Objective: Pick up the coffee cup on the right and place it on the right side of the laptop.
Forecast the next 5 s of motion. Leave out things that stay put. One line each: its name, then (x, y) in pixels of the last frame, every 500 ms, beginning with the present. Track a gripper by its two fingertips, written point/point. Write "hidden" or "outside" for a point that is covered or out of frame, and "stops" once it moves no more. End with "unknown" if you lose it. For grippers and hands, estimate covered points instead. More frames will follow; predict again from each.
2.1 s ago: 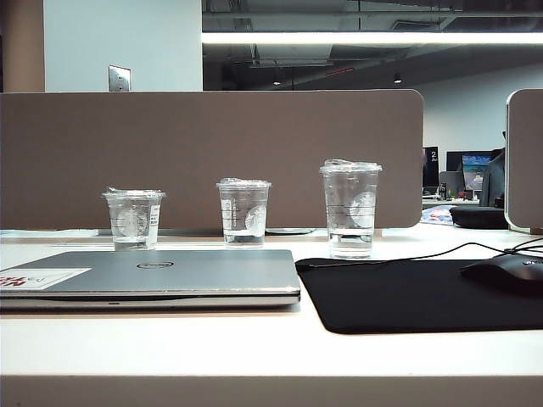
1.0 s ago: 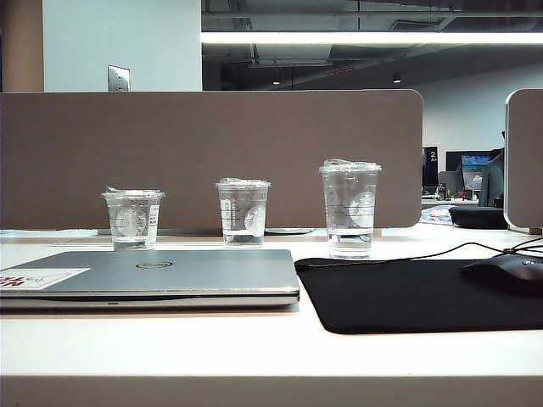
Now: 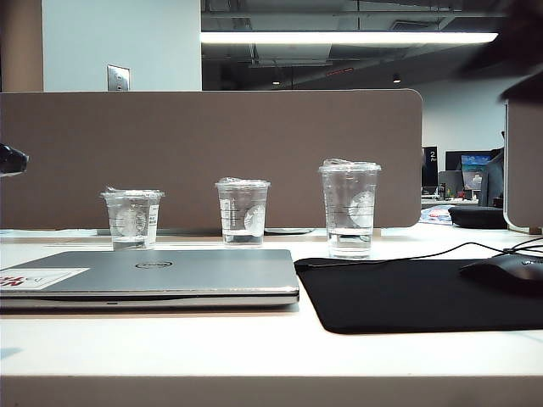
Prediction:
tall clear lidded cup: (350, 209) (350, 209) (350, 209) (347, 209) (344, 209) (345, 206) (349, 192) (364, 171) (392, 140) (385, 168) (374, 188)
robot's right gripper: (467, 69)/(511, 90) (344, 221)/(389, 221) (337, 240)/(381, 236) (330, 240)/(373, 238) (328, 239)/(370, 238) (335, 238)/(363, 238) (335, 227)/(364, 228) (351, 200)/(382, 201) (381, 172)/(418, 175) (377, 207)/(414, 209) (357, 244)/(394, 245)

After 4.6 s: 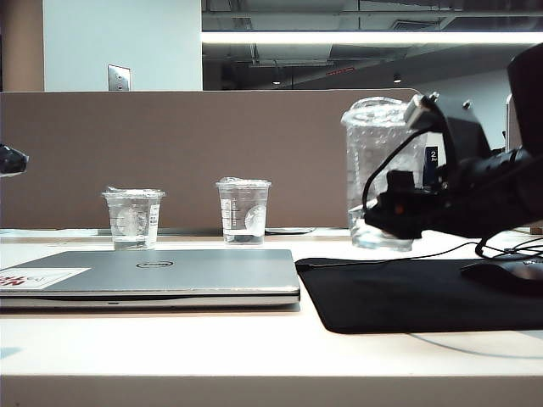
tall clear lidded cup: (384, 174) (372, 191) (360, 209) (358, 215) stops
robot's left gripper: (23, 161)/(23, 161) (23, 161)/(23, 161) (23, 161)/(23, 161) (23, 161)/(23, 161) (23, 161)/(23, 161) (23, 161)/(23, 161) outside outside stops
robot's right gripper: (372, 217)/(410, 219) (354, 249)/(390, 249) (345, 257)/(381, 257) (339, 280)/(395, 278) (349, 282)/(404, 281) (393, 272)/(454, 275) (451, 165)/(452, 165) (504, 65)/(505, 65) outside outside outside

